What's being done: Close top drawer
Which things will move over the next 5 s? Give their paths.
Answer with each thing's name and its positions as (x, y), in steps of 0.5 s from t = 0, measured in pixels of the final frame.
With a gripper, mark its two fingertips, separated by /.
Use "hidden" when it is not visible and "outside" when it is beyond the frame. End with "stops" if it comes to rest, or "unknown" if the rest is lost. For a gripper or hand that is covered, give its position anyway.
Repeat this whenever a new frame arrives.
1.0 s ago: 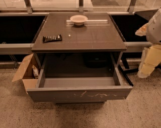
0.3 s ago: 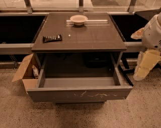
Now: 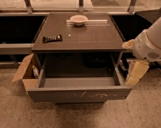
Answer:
gray scratched drawer: (80, 78) (80, 78) (80, 78) (80, 78) (80, 78) (80, 78) (80, 78) (80, 78) (80, 78) (79, 74) (79, 69)
robot gripper with yellow fingers: (123, 46)/(129, 86) (112, 57)/(120, 94) (110, 59)/(119, 96) (101, 71)/(111, 105) (97, 87)/(105, 113) (96, 102)/(100, 116) (98, 106)/(99, 111) (100, 103)/(101, 107) (101, 96)/(102, 104) (103, 87)/(106, 108) (104, 77)/(109, 105)

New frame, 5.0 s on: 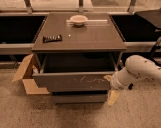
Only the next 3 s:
gray scratched drawer: (79, 69) (79, 69) (79, 69) (79, 67) (78, 64) (78, 62) (78, 62)
robot gripper with yellow fingers: (104, 77)/(109, 105) (104, 80)/(107, 95) (106, 80)/(107, 82) (107, 77)/(108, 79) (107, 68)/(110, 83) (109, 62)/(116, 84) (111, 59)/(119, 84)

